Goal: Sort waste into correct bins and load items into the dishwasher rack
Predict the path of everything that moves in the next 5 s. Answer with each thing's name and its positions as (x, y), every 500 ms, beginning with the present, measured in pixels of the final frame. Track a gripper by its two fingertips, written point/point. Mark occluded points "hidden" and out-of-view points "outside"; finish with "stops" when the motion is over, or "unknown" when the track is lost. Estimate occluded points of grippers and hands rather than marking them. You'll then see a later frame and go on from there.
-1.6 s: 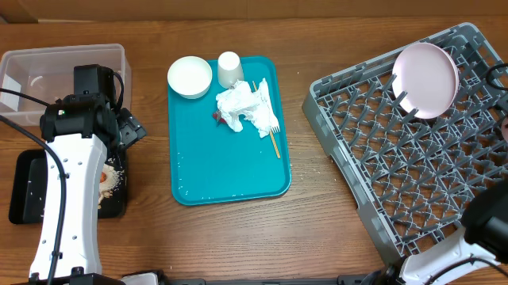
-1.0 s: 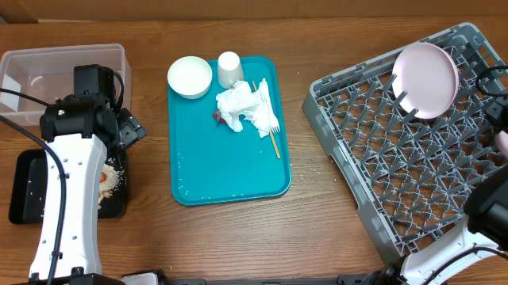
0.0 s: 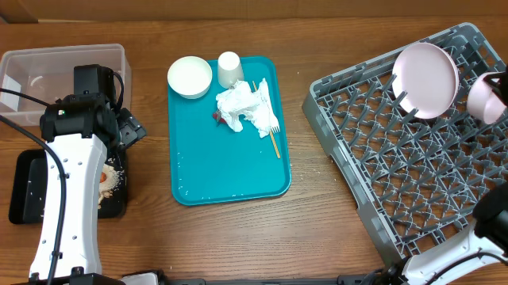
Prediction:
pink plate: (425, 81) (425, 81) (426, 81) (428, 80) (435, 78) (445, 77) stops
pink bowl: (487, 98) (482, 89) (478, 83) (474, 87) (477, 94) (487, 102) (483, 99) (478, 95) (479, 96) (480, 97) (483, 99)
robot's right gripper: (486, 78)/(486, 78) (476, 76)/(476, 76) (480, 65)/(480, 65) (473, 71)/(473, 71) (487, 77)/(488, 81) outside outside outside outside (498, 114)/(499, 115) (489, 121)/(490, 122)

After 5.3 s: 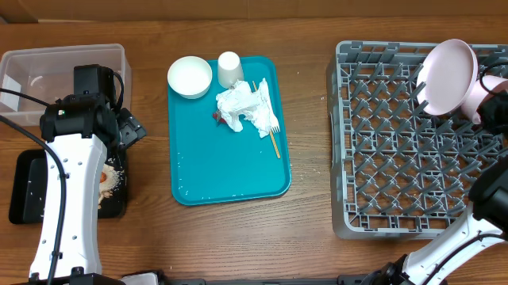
pink bowl: (484, 100) (482, 97) (480, 95) (482, 94) (481, 92) (479, 89) (479, 89) (479, 89) (487, 89) hidden hidden
robot's right gripper: (485, 125)/(486, 126) (489, 124)/(489, 124) outside (490, 121)/(490, 121) outside outside (491, 94)/outside (487, 100)/(502, 121) (496, 113)/(496, 113) outside outside

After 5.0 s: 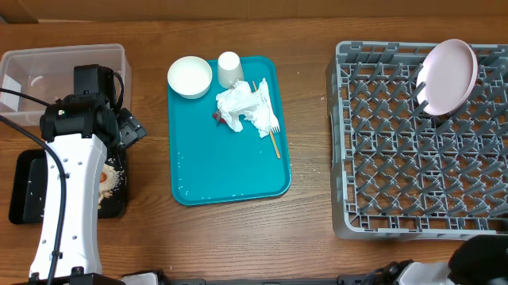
pink bowl: hidden hidden hidden hidden hidden hidden hidden (475, 139) (456, 136) stops
robot's right gripper: outside outside outside outside outside outside outside (469, 117)/outside (428, 78)/(473, 90) (355, 59)/(383, 64) (267, 91)/(303, 85)

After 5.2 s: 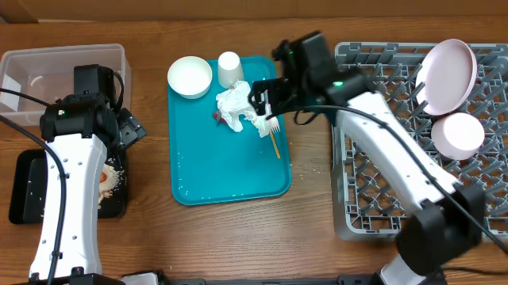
robot's right gripper: (251, 101)/(286, 94) (251, 127)/(272, 124) (261, 143)/(279, 140) (262, 145)/(278, 142) (266, 149)/(278, 147) (274, 150)/(274, 150) (265, 157)/(277, 155) (271, 156)/(280, 155) (271, 156)/(272, 156) (277, 160)/(277, 160) (261, 149)/(273, 146)

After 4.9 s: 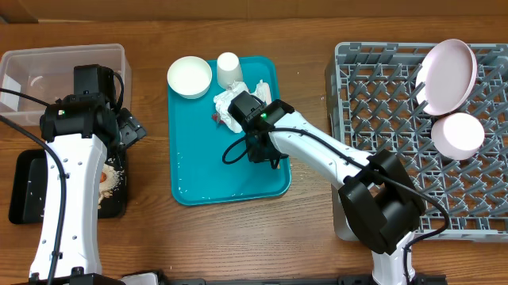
wooden chopstick: (269, 127) (269, 128) (269, 128) (269, 128) (269, 130) (270, 133) (270, 136) (304, 107) (346, 91) (364, 86) hidden
robot's right gripper: (263, 154)/(276, 151) (261, 140)/(274, 138) (266, 138)/(278, 136) (265, 139)/(277, 137) (267, 142)/(276, 141) (272, 146)/(272, 146) (273, 149)/(273, 149) (304, 120)/(304, 120) (360, 105)/(360, 106) (358, 102)/(364, 103) (341, 105)/(365, 109)

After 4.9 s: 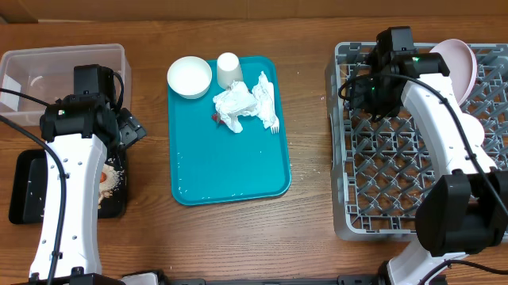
crumpled white napkin: (234, 106) (234, 106) (234, 106) (234, 106) (234, 106) (234, 106) (234, 106) (234, 106) (234, 106) (234, 113) (232, 119)
red wrapper: (220, 119) (220, 119) (220, 119) (220, 119) (220, 119) (220, 119) hidden hidden hidden hidden (244, 113)
robot's left gripper: (91, 162)/(128, 135) (91, 162)/(128, 135) (91, 162)/(128, 135) (91, 162)/(128, 135) (91, 162)/(128, 135) (109, 151)/(143, 122) (203, 106)/(236, 90) (210, 116)/(241, 99) (212, 100)/(246, 92) (221, 101)/(247, 100) (230, 100)/(230, 100)
robot's right gripper: (344, 104)/(370, 108) (312, 114)/(333, 118) (276, 106)/(310, 109) (336, 70)/(367, 86) stops

